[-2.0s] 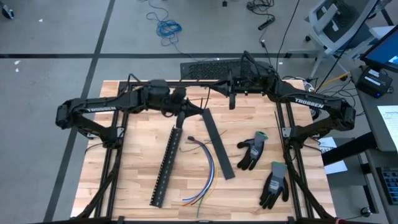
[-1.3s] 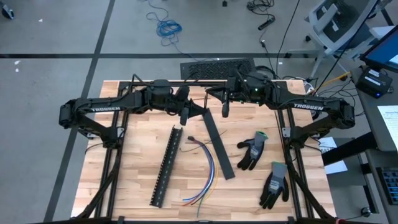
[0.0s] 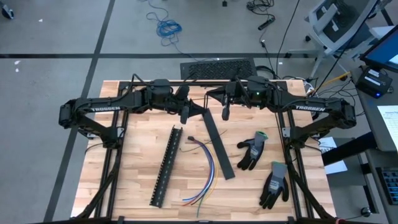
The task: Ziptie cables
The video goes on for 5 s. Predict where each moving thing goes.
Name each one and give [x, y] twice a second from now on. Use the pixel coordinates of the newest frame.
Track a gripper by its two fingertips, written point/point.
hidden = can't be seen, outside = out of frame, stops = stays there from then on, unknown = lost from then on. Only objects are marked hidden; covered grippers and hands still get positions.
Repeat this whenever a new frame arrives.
robot's right gripper: [207, 93]/[207, 93] [207, 91]/[207, 91] [206, 94]/[206, 94] [206, 94]/[206, 94] [206, 95]/[206, 95] [206, 97]/[206, 97] [206, 99]/[206, 99] [206, 103]/[206, 103] [207, 100]/[207, 100] [207, 106]/[207, 106] [207, 106]/[207, 106]

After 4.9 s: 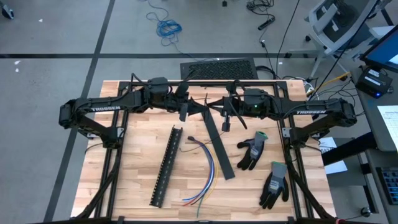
robot's left gripper: [208, 109]/[208, 109] [208, 106]/[208, 106] [208, 102]/[209, 104] [209, 100]/[209, 104] [208, 104]/[208, 109] [207, 102]/[207, 108] [206, 102]/[206, 107] [207, 95]/[206, 99] [207, 97]/[206, 101] [208, 101]/[207, 106] [209, 97]/[208, 103]
robot's right gripper: [207, 106]/[207, 106] [207, 106]/[207, 106] [207, 105]/[207, 105] [207, 105]/[207, 105] [207, 105]/[207, 105] [210, 102]/[210, 102] [213, 100]/[213, 100] [212, 102]/[212, 102] [209, 101]/[209, 101] [210, 98]/[210, 98] [210, 98]/[210, 98]

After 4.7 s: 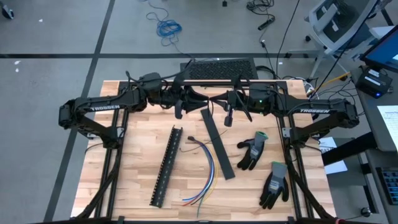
robot's left gripper: [208, 99]/[207, 104] [209, 97]/[208, 103] [209, 98]/[208, 103] [208, 100]/[208, 100] [208, 99]/[208, 99] [208, 97]/[208, 97] [207, 86]/[207, 86] [203, 87]/[202, 90] [206, 91]/[206, 96] [212, 97]/[211, 101] [210, 92]/[209, 97]
robot's right gripper: [210, 98]/[210, 98] [210, 98]/[210, 98] [210, 98]/[210, 98] [210, 98]/[210, 98] [209, 97]/[209, 97] [210, 102]/[210, 102] [212, 109]/[212, 109] [210, 101]/[210, 101] [209, 99]/[209, 99] stops

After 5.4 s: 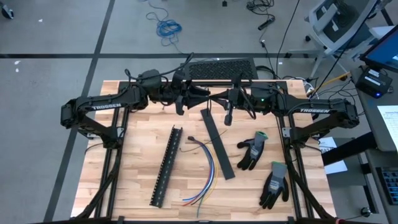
black looped zip tie: [209, 105] [209, 104] [209, 103] [209, 102] [208, 98] [211, 99] [220, 109] [228, 115] [231, 108] [233, 105] [234, 105]
robot's left gripper: [210, 93]/[209, 98] [209, 97]/[209, 97] [206, 87]/[206, 87] [204, 79]/[204, 79] [199, 71]/[199, 71] [196, 67]/[196, 67] [196, 77]/[195, 80] [166, 83]/[167, 87] [186, 124]/[186, 128] [193, 134]/[193, 139] [192, 136]/[191, 140]
robot's right gripper: [209, 97]/[209, 97] [209, 97]/[209, 97] [210, 101]/[210, 101] [211, 105]/[211, 105] [213, 108]/[213, 108] [213, 107]/[213, 107] [214, 96]/[214, 96] [236, 132]/[236, 132] [238, 116]/[238, 116] stops

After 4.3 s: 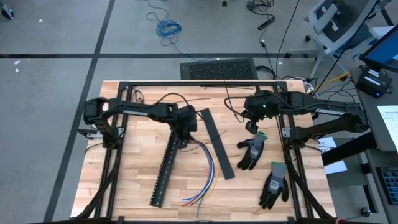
black looped zip tie: [233, 105] [234, 105] [235, 106] [236, 106] [236, 125] [219, 139] [210, 143] [203, 146] [200, 148] stops
multicolored wire bundle: [204, 174] [205, 173] [205, 171] [206, 169] [203, 134] [196, 116] [183, 119] [169, 127] [161, 132] stops
robot's left gripper: [190, 138]/[190, 143] [193, 136]/[193, 140] [191, 137]/[190, 141] [195, 134]/[195, 135] [186, 113]/[186, 115] [177, 100]/[177, 101] [161, 70]/[162, 70] [163, 69]/[163, 69] [165, 80]/[165, 80] [152, 127]/[155, 131] [142, 147]/[149, 150]
robot's right gripper: [241, 115]/[241, 115] [241, 115]/[241, 115] [241, 115]/[241, 115] [245, 113]/[245, 113] [247, 130]/[247, 130] [220, 140]/[220, 140] [222, 149]/[222, 149] [214, 151]/[214, 150] [206, 136]/[207, 129] [210, 120]/[212, 113] [209, 121]/[210, 113]

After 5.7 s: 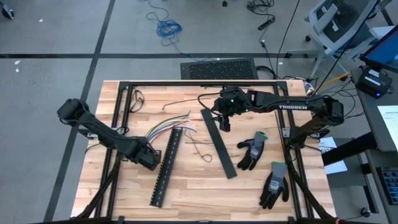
multicolored wire bundle: [161, 132] [162, 132] [171, 126] [189, 116] [211, 109] [240, 122] [249, 132] [241, 141] [239, 144] stops
robot's left gripper: [142, 158]/[150, 158] [141, 159]/[149, 158] [152, 154]/[153, 154] [163, 120]/[164, 120] [206, 122]/[206, 122] [231, 115]/[231, 115] [229, 137]/[229, 137] [216, 146]/[216, 147] [216, 149]/[216, 149] stops
robot's right gripper: [210, 118]/[211, 111] [211, 119]/[212, 111] [214, 111]/[216, 103] [234, 106]/[237, 99] [246, 121]/[249, 113] [257, 113]/[261, 106] stops

